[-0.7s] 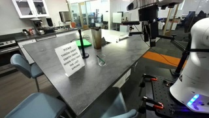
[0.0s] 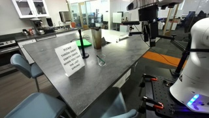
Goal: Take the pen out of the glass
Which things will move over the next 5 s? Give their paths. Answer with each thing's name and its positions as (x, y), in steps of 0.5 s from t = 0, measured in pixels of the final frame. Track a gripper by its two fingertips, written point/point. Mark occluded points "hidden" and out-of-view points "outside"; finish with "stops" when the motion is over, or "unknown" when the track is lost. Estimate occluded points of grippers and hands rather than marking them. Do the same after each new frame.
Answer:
gripper: (146, 42)/(152, 46) (132, 38)/(137, 41) (114, 35)/(120, 40) (111, 40)/(117, 43) (111, 41)/(116, 45) (109, 43)/(115, 46) (106, 47)/(108, 49) (102, 52)/(103, 54) (100, 55)/(101, 56) (101, 57)/(101, 58) (100, 58)/(101, 59)

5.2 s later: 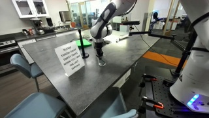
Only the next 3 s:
green pen: (101, 59) (100, 57) (98, 53) (99, 55) (102, 63) (101, 67) (99, 74)
gripper: (100, 59)/(100, 59) (99, 58)/(100, 58) (97, 52)/(98, 53) (98, 54)/(99, 55) (101, 63)/(102, 64) (101, 68)/(102, 68) (93, 62)/(98, 65)

